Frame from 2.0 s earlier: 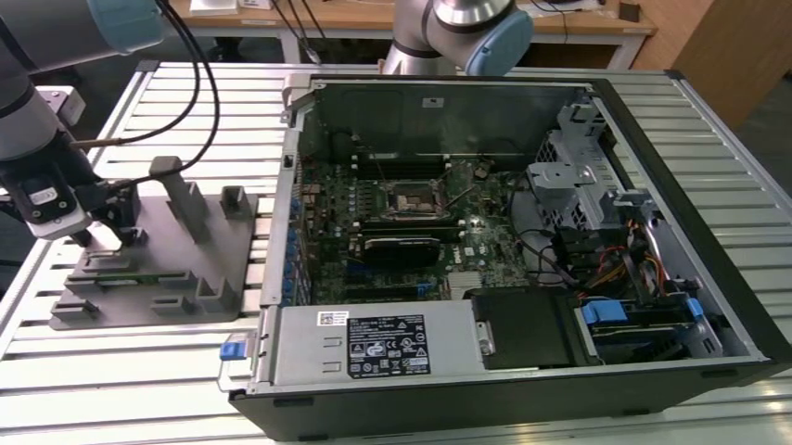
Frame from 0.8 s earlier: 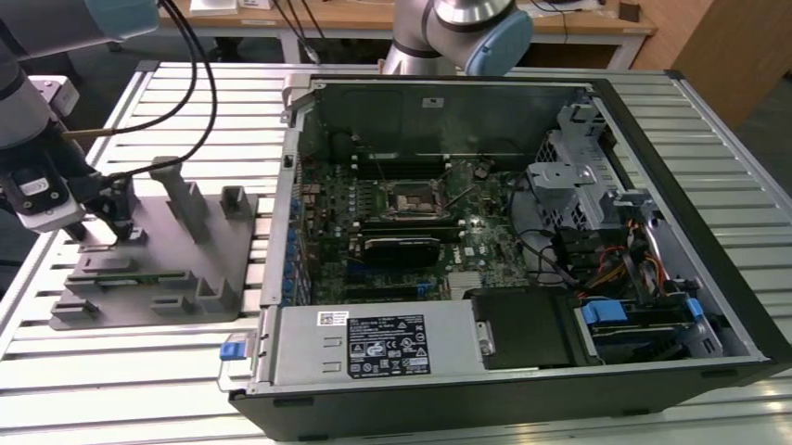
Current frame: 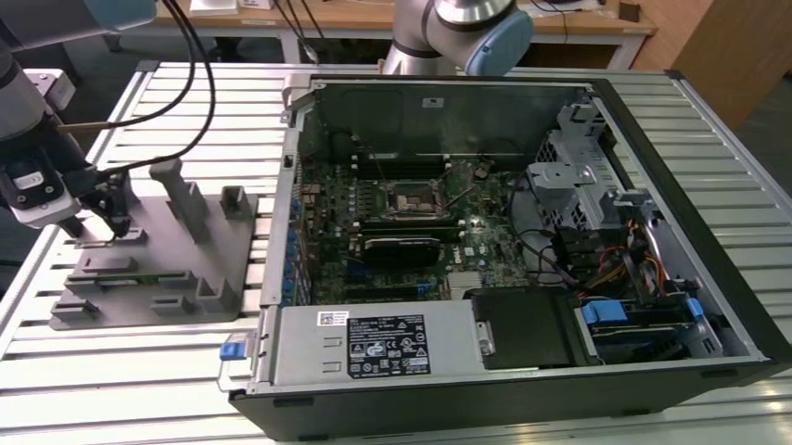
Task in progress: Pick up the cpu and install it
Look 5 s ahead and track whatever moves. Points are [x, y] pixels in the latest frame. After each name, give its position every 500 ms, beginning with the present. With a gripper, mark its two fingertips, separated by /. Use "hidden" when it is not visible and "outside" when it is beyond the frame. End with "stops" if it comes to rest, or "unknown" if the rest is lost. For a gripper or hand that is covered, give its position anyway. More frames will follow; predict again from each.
silver square CPU: [95, 227] [93, 225] [90, 222] [87, 218] [85, 215] [82, 212] [80, 208] [77, 205] [75, 202] [71, 197] [67, 193]
gripper: [127, 237]/[90, 239] [125, 235]/[88, 237] [123, 232]/[85, 234] [121, 229]/[83, 231] [119, 226]/[80, 228] [116, 223]/[78, 224] [114, 219]/[75, 221] [111, 216]/[72, 217] [108, 212]/[68, 213] [105, 207]/[65, 208] [102, 202]/[60, 203]

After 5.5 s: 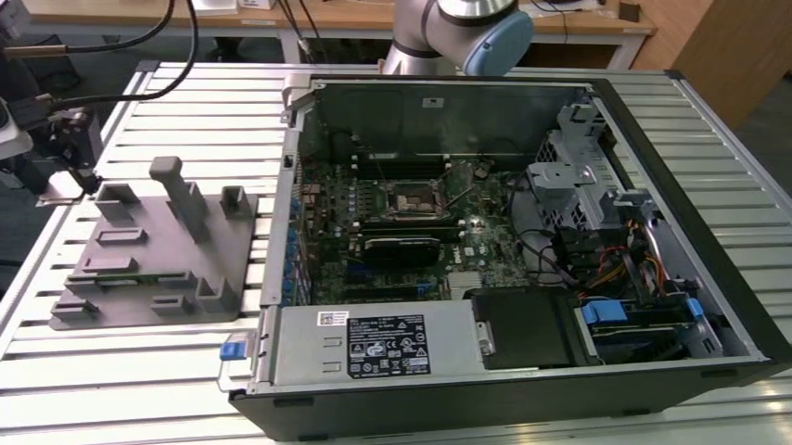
silver square CPU: [63, 188] [57, 180] [51, 173] [46, 167] [38, 157] [31, 146] [24, 136] [16, 126] [8, 115] [4, 110] [6, 108]
gripper: [98, 196]/[56, 197] [94, 190]/[51, 191] [89, 184]/[46, 185] [85, 177]/[41, 178] [80, 170]/[35, 171] [74, 162]/[29, 163] [68, 152]/[21, 153] [60, 141]/[12, 141] [53, 129]/[4, 130] [48, 122]/outside [51, 122]/[1, 122]

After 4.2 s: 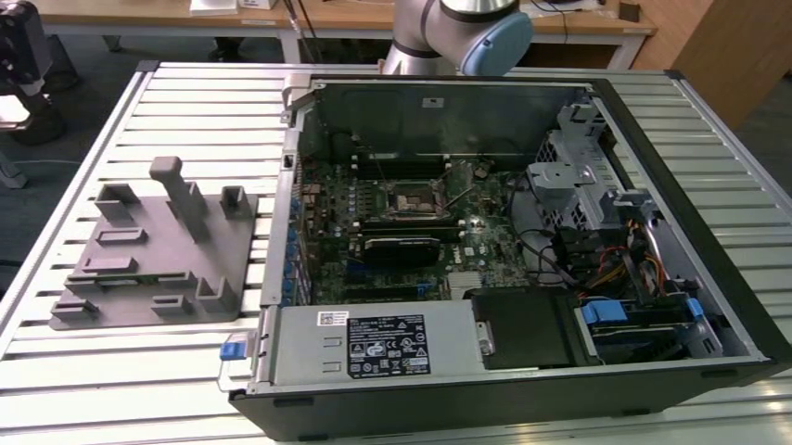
silver square CPU: [5, 111] [4, 109] [9, 108] [19, 108] [27, 108] [37, 108] [47, 108] [57, 108] [65, 108] [77, 108] [94, 108]
gripper: [50, 125]/[0, 126] [48, 122]/outside [54, 122]/[4, 122] [64, 122]/[14, 122] [71, 122]/[21, 122] [80, 122]/[30, 122] [88, 121]/[39, 122] [98, 121]/[49, 122] [108, 121]/[59, 122] [118, 121]/[69, 122] [135, 121]/[87, 121]

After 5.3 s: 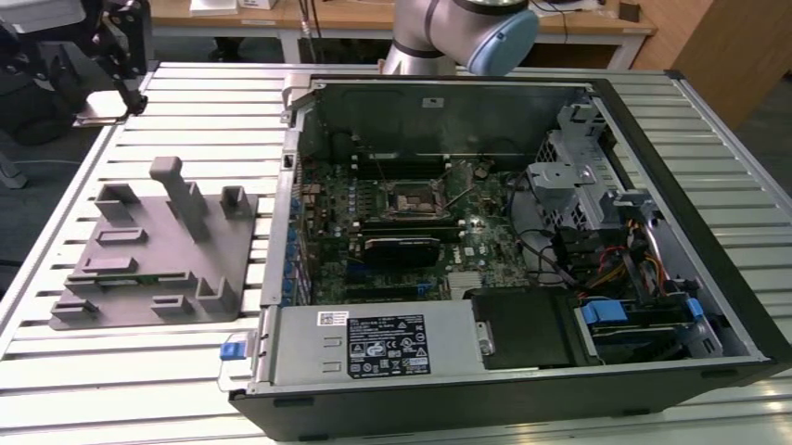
silver square CPU: [104, 108] [116, 108] [129, 108] [141, 108] [152, 108] [165, 108] [179, 108] [192, 108] [203, 108] [215, 108] [226, 108]
gripper: [142, 121]/[94, 121] [153, 121]/[106, 121] [164, 121]/[117, 121] [176, 121]/[128, 121] [187, 121]/[140, 121] [199, 121]/[152, 121] [212, 120]/[165, 121] [224, 120]/[177, 121] [235, 120]/[189, 121] [245, 120]/[199, 120] [257, 120]/[211, 120]

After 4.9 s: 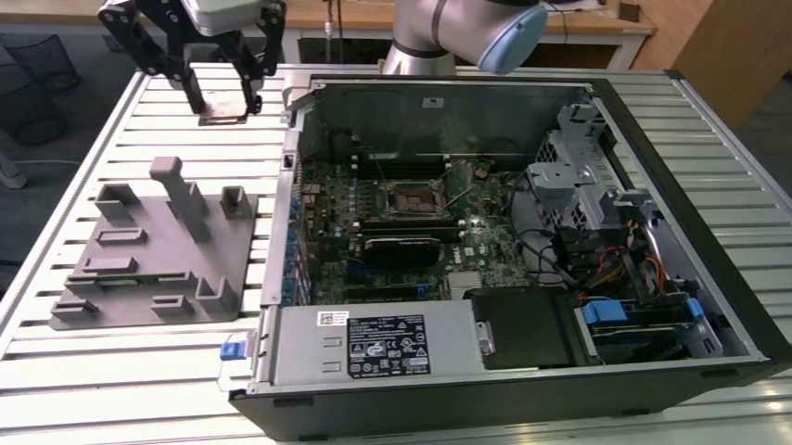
silver square CPU: [224, 108] [235, 108] [247, 108] [260, 108] [273, 108] [287, 107] [301, 106] [315, 105] [329, 105] [344, 105] [359, 105]
gripper: [255, 120]/[209, 120] [265, 120]/[220, 120] [277, 120]/[232, 120] [288, 120]/[244, 120] [301, 120]/[257, 120] [315, 119]/[271, 120] [328, 119]/[284, 120] [341, 119]/[297, 120] [353, 119]/[310, 119] [366, 119]/[323, 119] [385, 119]/[342, 119]

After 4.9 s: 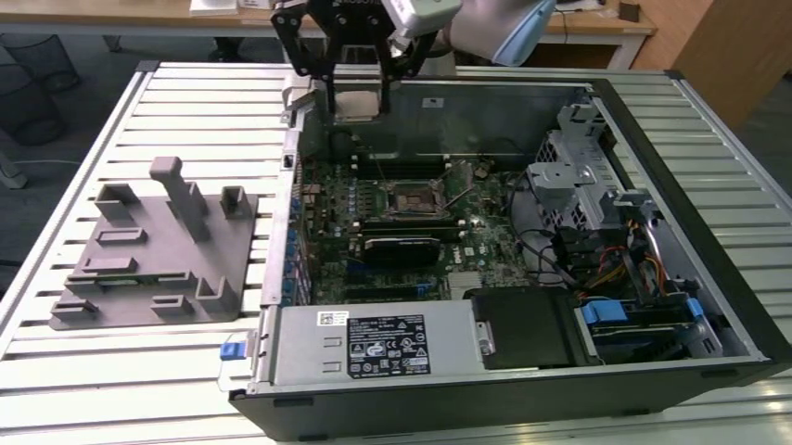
silver square CPU: [356, 105] [372, 105] [387, 104] [399, 102] [411, 101] [426, 101] [443, 101] [455, 101] [461, 101] stops
gripper: [380, 119]/[337, 119] [396, 118]/[354, 119] [408, 116]/[366, 117] [419, 114]/[377, 115] [431, 112]/[390, 113] [444, 112]/[403, 113] [461, 113]/[421, 113] [474, 113]/[435, 113] stops

